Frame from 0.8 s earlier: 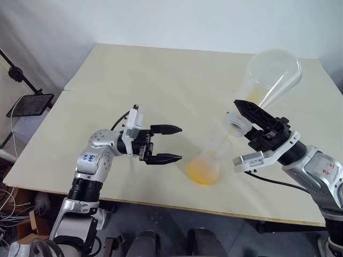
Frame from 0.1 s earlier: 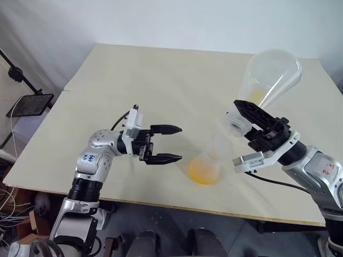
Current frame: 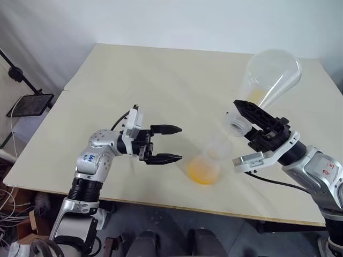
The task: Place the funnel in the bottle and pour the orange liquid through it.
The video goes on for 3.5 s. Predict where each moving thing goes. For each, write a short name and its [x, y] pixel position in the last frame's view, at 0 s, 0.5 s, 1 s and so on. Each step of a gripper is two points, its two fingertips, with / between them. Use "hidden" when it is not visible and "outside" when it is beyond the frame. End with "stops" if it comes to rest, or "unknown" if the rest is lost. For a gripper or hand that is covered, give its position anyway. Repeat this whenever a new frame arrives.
large clear conical flask: [267, 88] [271, 89] [275, 89] [284, 93] [303, 117] [296, 139] [301, 139] [308, 142]
right gripper: [234, 101]/[227, 113] [243, 95]/[233, 111] [251, 90]/[239, 109] [272, 85]/[254, 104] [322, 91]/[291, 98] [312, 115]/[287, 120] [321, 120]/[292, 122] [338, 132]/[299, 132]

